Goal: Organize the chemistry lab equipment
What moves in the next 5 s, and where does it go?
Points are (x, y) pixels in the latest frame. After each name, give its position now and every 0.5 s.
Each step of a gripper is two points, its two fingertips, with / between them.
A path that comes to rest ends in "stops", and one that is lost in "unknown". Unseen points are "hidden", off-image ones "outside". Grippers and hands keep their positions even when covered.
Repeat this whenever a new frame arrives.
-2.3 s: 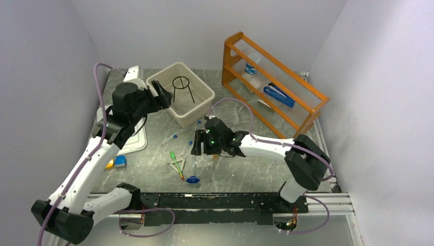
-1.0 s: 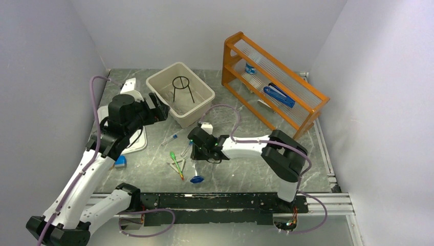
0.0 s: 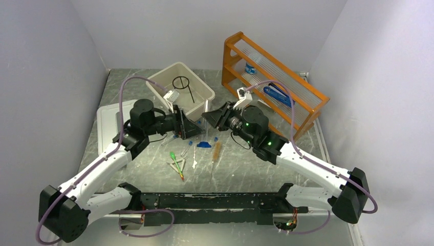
graduated cylinder with blue base: (205, 125) (204, 122) (205, 120) (196, 103) (176, 96) (176, 97) (176, 99) stops
robot's left gripper: (199, 126)/(204, 130) (204, 125)/(207, 127) (208, 124)/(209, 125) (196, 103)/(199, 102) (176, 91)/(179, 89) (176, 102)/(178, 99) (176, 103)/(179, 101) (176, 106)/(178, 104) (175, 103)/(180, 100) (166, 90)/(175, 85) (163, 102)/(179, 98)
robot's right gripper: (204, 113)/(206, 113) (202, 110)/(204, 110) (203, 108)/(206, 108) (210, 98)/(222, 100) (218, 100)/(231, 102) (219, 103)/(231, 105) (219, 104)/(231, 106) (219, 106)/(231, 108) (220, 107)/(232, 110) (220, 117)/(232, 119) (212, 153)/(224, 154)

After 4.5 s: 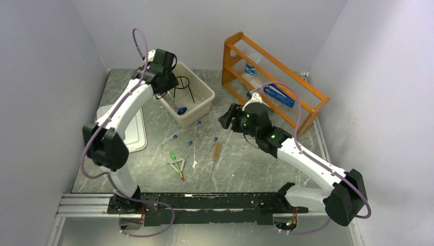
tan test tube brush: (215, 159) (215, 159) (215, 159) (215, 159) (219, 152) (222, 130) (211, 118) (205, 118) (197, 100) (189, 83) hidden
robot's left gripper: (165, 90)/(175, 85) (163, 102)/(179, 98) (161, 106)/(178, 104) (160, 110)/(177, 108) (164, 125)/(178, 123) (177, 132)/(187, 133) (203, 138)/(205, 143) (210, 139)/(210, 140) (210, 130)/(210, 130) (188, 96)/(188, 96) (178, 98)/(178, 98)
robot's right gripper: (220, 119)/(232, 121) (212, 155)/(224, 155) (213, 163)/(220, 164) (214, 161)/(217, 161) (221, 159)/(221, 159) (223, 133)/(223, 133) (208, 122)/(208, 122) (204, 125)/(204, 125) (202, 123)/(211, 122) (212, 119)/(223, 120) (206, 128)/(217, 128)

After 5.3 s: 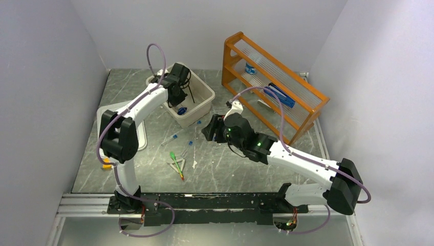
green and multicolored plastic spatulas: (177, 166) (177, 166) (177, 166) (177, 166) (179, 165) (182, 165) (188, 154) (195, 136) (196, 128) (193, 126) (186, 108)
robot's left gripper: (180, 102)/(180, 102) (179, 107)/(182, 104) (174, 95)/(179, 93) (151, 102)/(165, 98) (144, 100)/(159, 96) (143, 101)/(159, 97) (153, 104)/(170, 101) (180, 114)/(192, 112) (192, 117)/(196, 117) (196, 120)/(196, 120) (186, 98)/(186, 98)
robot's right gripper: (203, 130)/(214, 130) (200, 130)/(211, 130) (196, 143)/(207, 142) (177, 159)/(183, 158) (177, 165)/(181, 163) (179, 165)/(179, 164) (179, 152)/(180, 152) (196, 133)/(196, 133) (195, 126)/(195, 126) (191, 125)/(192, 125) (194, 124)/(202, 123)

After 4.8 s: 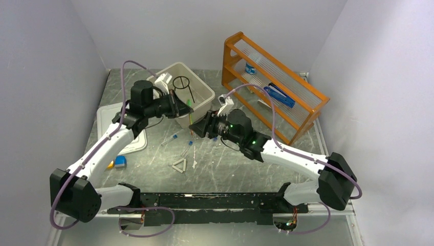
green and multicolored plastic spatulas: (190, 117) (180, 97) (176, 100) (172, 103) stops
white clay triangle: (180, 166) (180, 166) (180, 166) (180, 166) (180, 166) (180, 166) (180, 166) (186, 163) (191, 150) (194, 134) (198, 130)
robot's left gripper: (192, 110)/(192, 110) (178, 85)/(178, 85) (175, 96)/(176, 96) (170, 96)/(173, 93) (156, 87)/(168, 81) (148, 105)/(162, 101) (149, 116)/(162, 111) (149, 121)/(163, 117) (167, 123)/(180, 122) (189, 130)/(195, 133) (196, 133)/(198, 134)
robot's right gripper: (190, 126)/(198, 124) (198, 126)/(206, 125) (197, 132)/(205, 131) (196, 135)/(205, 134) (189, 145)/(199, 144) (184, 162)/(194, 160) (182, 162)/(189, 161) (186, 161)/(187, 161) (190, 144)/(191, 143) (199, 125)/(200, 125) (201, 126)/(202, 125)

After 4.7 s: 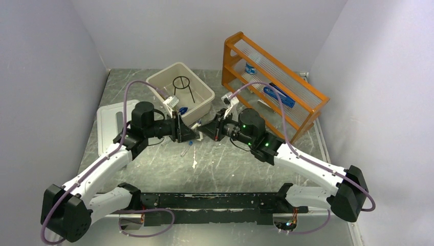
white clay triangle: (197, 132) (199, 129) (197, 112) (189, 92) (194, 101) (193, 104) stops
blue-capped test tube: (213, 145) (213, 145) (213, 145) (213, 145) (213, 145) (213, 145) (213, 145) (213, 145) (213, 145) (212, 141) (208, 128)
robot's left gripper: (196, 134)/(199, 136) (196, 132)/(196, 133) (195, 116)/(195, 116) (188, 94)/(188, 93) (195, 105)/(196, 105) (194, 102)/(199, 101) (181, 91)/(192, 90) (160, 108)/(176, 109) (158, 127)/(173, 127) (168, 134)/(181, 135) (188, 133)/(196, 134)
robot's right gripper: (199, 127)/(200, 126) (203, 123)/(204, 123) (206, 118)/(216, 115) (213, 119)/(224, 118) (212, 127)/(222, 126) (214, 128)/(224, 129) (214, 136)/(225, 139) (210, 142)/(220, 145) (213, 142)/(218, 142) (215, 142)/(217, 142) (207, 122)/(209, 122)

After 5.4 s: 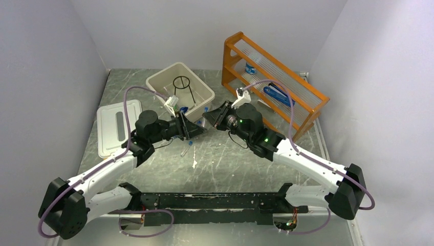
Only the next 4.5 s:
robot's left gripper: (204, 129)/(207, 130) (207, 128)/(207, 128) (206, 123)/(206, 124) (204, 129)/(205, 129) (204, 129)/(205, 131) (183, 114)/(197, 120) (169, 106)/(185, 110) (159, 101)/(176, 104) stops
robot's right gripper: (204, 114)/(206, 114) (203, 117)/(207, 117) (206, 116)/(214, 118) (208, 114)/(215, 117) (208, 117)/(210, 117) (218, 108)/(220, 108) (221, 105)/(223, 105) (217, 110)/(219, 110) (217, 114)/(219, 114) (217, 119)/(218, 118)

